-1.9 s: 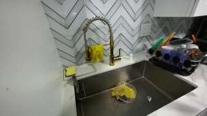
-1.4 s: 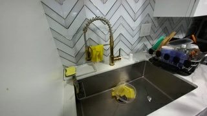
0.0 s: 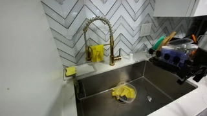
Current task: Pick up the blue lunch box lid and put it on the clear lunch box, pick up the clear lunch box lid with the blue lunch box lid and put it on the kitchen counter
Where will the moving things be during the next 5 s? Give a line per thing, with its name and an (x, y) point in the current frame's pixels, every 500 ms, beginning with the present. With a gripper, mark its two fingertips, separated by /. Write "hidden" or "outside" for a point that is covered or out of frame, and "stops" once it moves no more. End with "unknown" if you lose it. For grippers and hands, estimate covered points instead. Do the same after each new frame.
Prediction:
blue lunch box lid: (174, 56) (174, 56) (174, 56) (174, 56) (174, 56) (174, 56) (174, 56) (174, 56) (174, 56) (175, 52) (177, 46)
gripper: (195, 81)/(180, 84) (196, 80)/(181, 83) (195, 79)/(181, 82) (194, 54)/(181, 60) (198, 55)/(184, 60) (193, 49)/(180, 54) (184, 47)/(173, 52) (178, 50)/(173, 53) (176, 52)/(175, 52) (177, 47)/(176, 47) (183, 35)/(182, 35)

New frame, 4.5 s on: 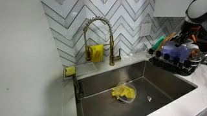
blue lunch box lid: (175, 52) (178, 46) (180, 39) (187, 33) (192, 30) (192, 31) (189, 32) (185, 34) (184, 33) (183, 34) (181, 37)
gripper: (178, 46)/(177, 46) (184, 35)/(182, 35) (183, 35)/(182, 35) (192, 26)/(190, 26) (199, 25)/(197, 24) (199, 25)/(197, 25) (195, 28)/(193, 27) (191, 30)/(190, 29) (191, 30)/(190, 29) (192, 32)/(191, 31) (189, 34)/(188, 33)

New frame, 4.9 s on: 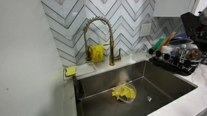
blue lunch box lid: (181, 36) (180, 38) (179, 40) (178, 40) (179, 37) (180, 35) (180, 39) (179, 44) stops
gripper: (189, 34)/(189, 33) (186, 37)/(185, 36) (183, 42)/(183, 41) (183, 41)/(183, 40) (185, 33)/(185, 32) (186, 33)/(186, 32) (187, 38)/(186, 37) (186, 45)/(186, 44) (184, 45)/(184, 44) (184, 47)/(184, 45) (187, 48)/(184, 44)

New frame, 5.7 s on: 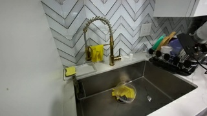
blue lunch box lid: (177, 45) (177, 45) (177, 45) (178, 43) (179, 41) (183, 36) (182, 39) (180, 42) (179, 43) stops
gripper: (188, 48)/(185, 44) (188, 48)/(184, 41) (185, 47)/(184, 45) (185, 45)/(184, 44) (187, 40)/(186, 39) (194, 35)/(193, 34) (189, 41)/(189, 40) (189, 42)/(188, 41) (188, 46)/(186, 43) (187, 49)/(184, 45) (185, 48)/(182, 43)

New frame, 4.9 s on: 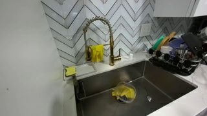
blue lunch box lid: (178, 43) (177, 43) (176, 43) (176, 42) (180, 39) (188, 33) (193, 30) (200, 29) (206, 30) hidden hidden
clear lunch box: (180, 48) (179, 48) (179, 48) (180, 47) (184, 43) (193, 38) (197, 36) (202, 35) (206, 36) hidden hidden
gripper: (185, 48)/(182, 44) (182, 47)/(179, 43) (180, 46)/(178, 43) (180, 45)/(179, 44) (184, 42)/(184, 41) (197, 34)/(195, 33) (202, 32)/(201, 31) outside outside outside outside

